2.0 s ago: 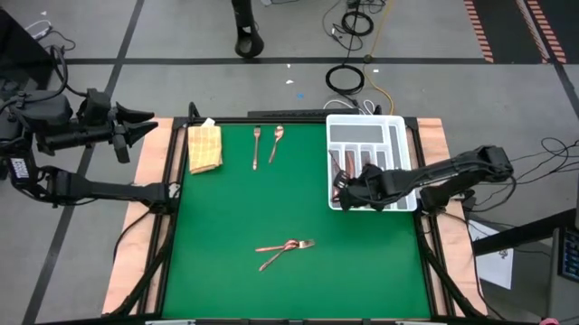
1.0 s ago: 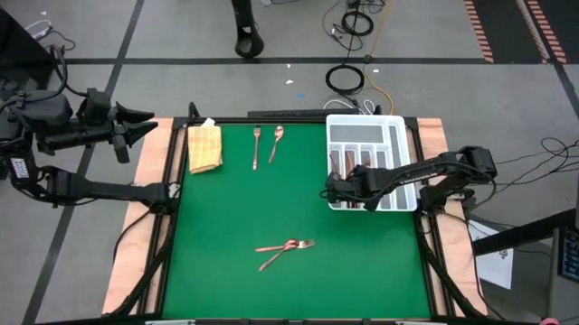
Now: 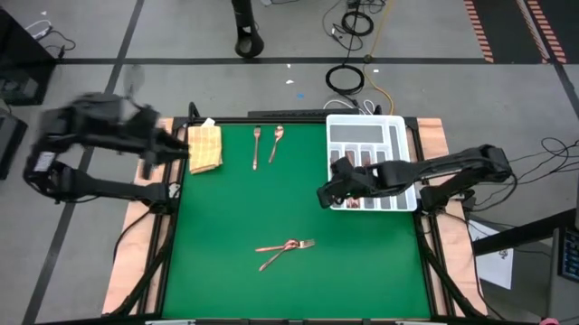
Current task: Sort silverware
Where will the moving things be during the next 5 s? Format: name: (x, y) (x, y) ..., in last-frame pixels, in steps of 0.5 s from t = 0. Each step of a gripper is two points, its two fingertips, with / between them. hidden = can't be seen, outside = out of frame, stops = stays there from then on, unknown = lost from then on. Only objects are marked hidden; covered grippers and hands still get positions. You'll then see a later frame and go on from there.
copper spoon: (279, 255) (279, 255) (279, 255) (279, 255) hidden hidden hidden (302, 242) (302, 219) (290, 204) (286, 193)
large copper fork: (286, 246) (286, 246) (286, 246) (286, 246) hidden hidden hidden (321, 245) (321, 228) (327, 228) (332, 239)
robot's left gripper: (193, 148)/(193, 156) (248, 195)/(250, 204) (273, 227)/(276, 236) (284, 238)/(287, 247) (284, 243)/(286, 252) (282, 245)/(283, 249) (281, 251)/(281, 252) (295, 243)/(295, 243) (309, 230)/(309, 230) (292, 203)/(292, 203) (284, 198)/(284, 199)
robot's right gripper: (320, 189)/(328, 185) (346, 197)/(353, 189) (357, 184)/(364, 175) (356, 181)/(364, 172) (355, 182)/(363, 173) (355, 183)/(363, 175) (355, 183)/(363, 175) (343, 203)/(348, 194) (331, 213)/(337, 205) (341, 204)/(348, 198) (338, 219)/(344, 211)

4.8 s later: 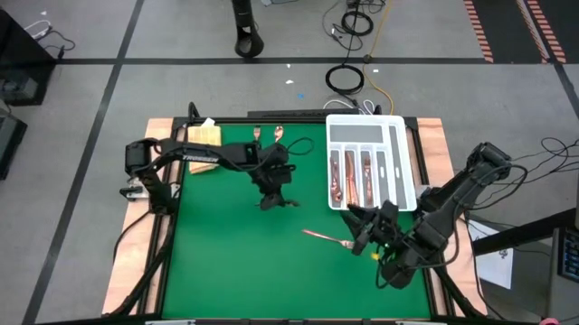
copper spoon: (278, 203) (299, 179) (321, 177) (336, 181) stops
robot's left gripper: (284, 206)/(284, 206) (297, 186)/(297, 187) (323, 176)/(323, 176) (336, 180)/(335, 180) (332, 184)/(332, 184) (334, 180)/(332, 181) (332, 175)/(328, 179) (300, 134)/(301, 139) (263, 119)/(266, 123) (261, 126)/(265, 129) (258, 134)/(263, 137)
robot's right gripper: (341, 210)/(347, 204) (337, 222)/(343, 214) (338, 223)/(343, 215) (339, 222)/(345, 213) (339, 221)/(346, 213) (340, 221)/(346, 212) (340, 220)/(346, 212) (342, 208)/(349, 201) stops

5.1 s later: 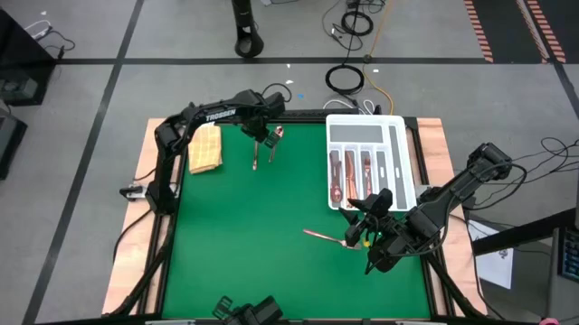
small copper fork: (256, 148) (256, 148) (256, 148) (256, 148) (253, 149) (251, 148) (277, 148) (324, 153) (340, 162) (357, 170) (366, 176)
robot's left gripper: (253, 136)/(258, 139) (252, 127)/(263, 131) (253, 125)/(264, 130) (256, 132)/(266, 137) (257, 135)/(262, 137) (261, 139)/(261, 140) (281, 132)/(281, 132) (352, 141)/(352, 141) (373, 162)/(373, 162) (369, 155)/(369, 155) (369, 167)/(369, 167)
robot's right gripper: (340, 207)/(347, 199) (342, 211)/(349, 204) (341, 211)/(348, 204) (340, 211)/(347, 204) (338, 212)/(346, 206) (336, 214)/(344, 207) (336, 211)/(343, 205) (378, 190)/(383, 180) (379, 201)/(385, 189) (379, 211)/(384, 198) (379, 211)/(384, 198)

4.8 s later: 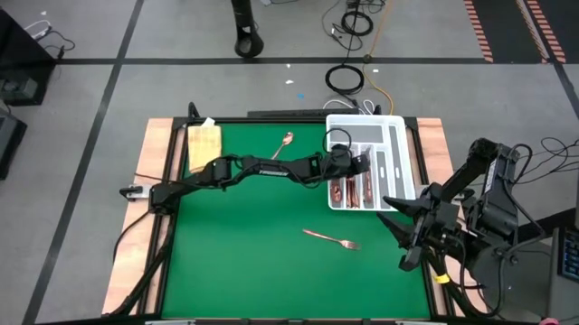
large copper fork: (332, 239) (332, 239) (332, 239) (332, 239) (332, 239) (332, 239) (332, 239) (332, 239) (324, 235) (323, 228) (347, 204)
robot's left gripper: (368, 164)/(368, 164) (369, 169)/(371, 168) (368, 155)/(373, 153) (367, 110)/(361, 106) (316, 49)/(309, 47) (269, 42)/(268, 43) (266, 57)/(266, 59) (266, 58)/(266, 61) (266, 60)/(266, 64) (265, 64)/(265, 67) (265, 66)/(265, 70)
robot's right gripper: (379, 211)/(384, 198) (378, 211)/(384, 198) (377, 215)/(382, 202) (365, 248)/(369, 236) (355, 275)/(365, 272) (382, 251)/(393, 251) (360, 248)/(369, 250) (348, 249)/(356, 251) (350, 238)/(350, 238) (337, 240)/(337, 240) (365, 197)/(365, 197)

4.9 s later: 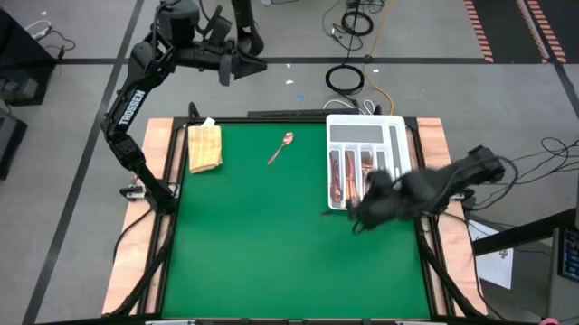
large copper fork: (346, 209) (350, 184) (353, 164) (354, 164) (359, 177) (370, 188) (371, 183) (368, 179) (366, 175) (365, 167) (363, 165)
robot's left gripper: (265, 64)/(265, 68) (263, 73)/(263, 78) (260, 81)/(261, 86) (273, 95)/(274, 100) (296, 136)/(296, 140) (298, 137)/(297, 141) (300, 135)/(299, 139) (300, 134)/(299, 139) stops
robot's right gripper: (365, 208)/(365, 208) (374, 171)/(374, 171) (370, 150)/(370, 150) (369, 147)/(369, 147) (374, 165)/(374, 165) (394, 179)/(394, 179) (396, 170)/(396, 170) (396, 159)/(396, 159) (389, 153)/(389, 153) (383, 149)/(383, 149) (373, 143)/(374, 136)

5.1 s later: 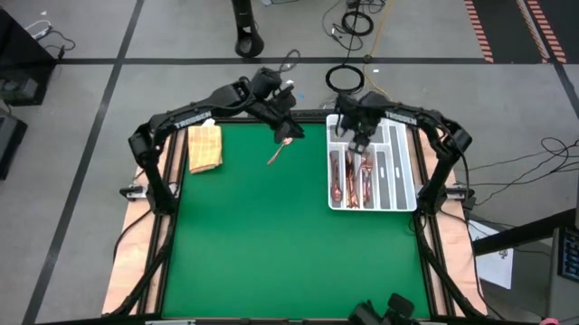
robot's left gripper: (303, 132)/(304, 137) (337, 166)/(339, 167) (351, 172)/(352, 172) (354, 161)/(354, 161) (351, 166)/(351, 166) (353, 170)/(353, 171) (352, 175)/(352, 175) (345, 169)/(345, 169) (315, 148)/(315, 148) (272, 122)/(272, 122) (262, 117)/(262, 118)
robot's right gripper: (366, 140)/(370, 133) (381, 111)/(387, 106) (408, 102)/(414, 100) (409, 105)/(415, 103) (403, 111)/(409, 108) (399, 111)/(404, 107) (392, 115)/(397, 112) (385, 134)/(389, 131) (360, 157)/(360, 157) (348, 165)/(348, 165) (351, 168)/(351, 168)

